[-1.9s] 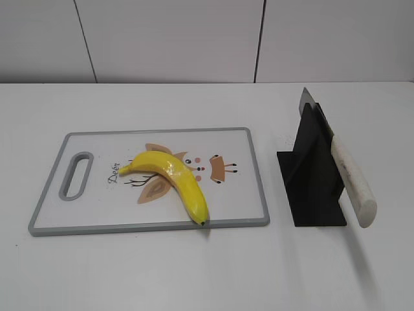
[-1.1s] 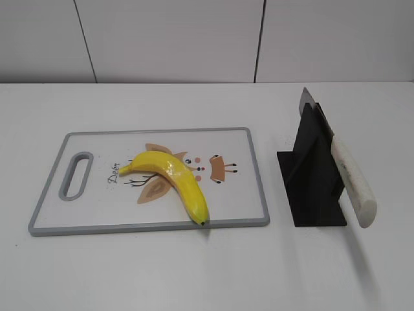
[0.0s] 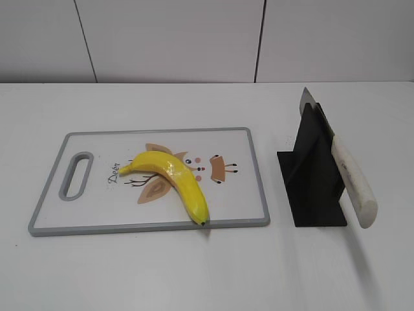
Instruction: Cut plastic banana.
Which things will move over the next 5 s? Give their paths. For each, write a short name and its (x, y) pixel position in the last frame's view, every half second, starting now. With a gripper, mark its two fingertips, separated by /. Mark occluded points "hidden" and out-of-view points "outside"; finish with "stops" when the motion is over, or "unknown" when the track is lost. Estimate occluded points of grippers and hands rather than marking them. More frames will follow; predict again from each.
knife with white handle: (337, 153) (337, 153) (337, 153) (338, 153) (346, 138) (346, 81) (298, 56) (220, 114) (185, 104) (182, 111) (184, 119)
robot's left gripper: outside outside outside outside outside outside outside (3, 67)/(17, 103) (110, 85)/(112, 116) (122, 120)/(122, 128) (124, 130)/(124, 130)
robot's right gripper: outside (398, 186)/outside (338, 188)/(382, 186) (341, 197)/(357, 196) (346, 192)/(360, 192) (366, 108)/(381, 108) (341, 94)/(347, 87) (282, 115)/(281, 106) (249, 103)/(248, 95) (244, 112)/(242, 105) (245, 112)/(243, 105)

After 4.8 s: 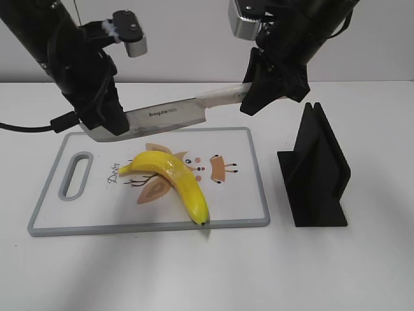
knife with white handle: (182, 111) (187, 136) (190, 150) (189, 123) (195, 117) (208, 100) (235, 59) (298, 78) (354, 107) (362, 118) (352, 130)
robot's left gripper: (122, 128)/(122, 128) (138, 166)/(138, 167) (141, 164)/(141, 164) (130, 122)/(130, 122) (132, 111)/(133, 118) (110, 52)/(124, 82) (10, 45)/(46, 58) outside outside outside outside
robot's right gripper: (243, 112)/(241, 104) (246, 159)/(245, 152) (252, 162)/(251, 154) (256, 128)/(255, 119) (256, 128)/(255, 120) (258, 114)/(258, 106) (252, 67)/(261, 64) (305, 112)/(316, 111) (372, 146)/(386, 147) (369, 147)/(383, 147) (357, 164)/(370, 164)

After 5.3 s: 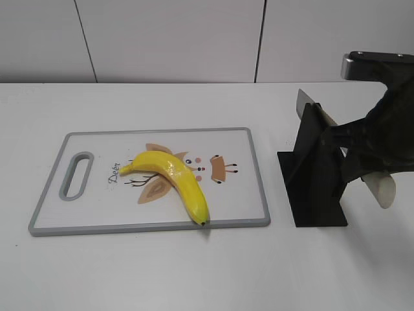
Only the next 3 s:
knife with white handle: (343, 145) (339, 152) (338, 155) stops
robot's right gripper: (349, 176)/(362, 176) (338, 182)/(377, 181) (349, 152)/(399, 145) outside outside stops

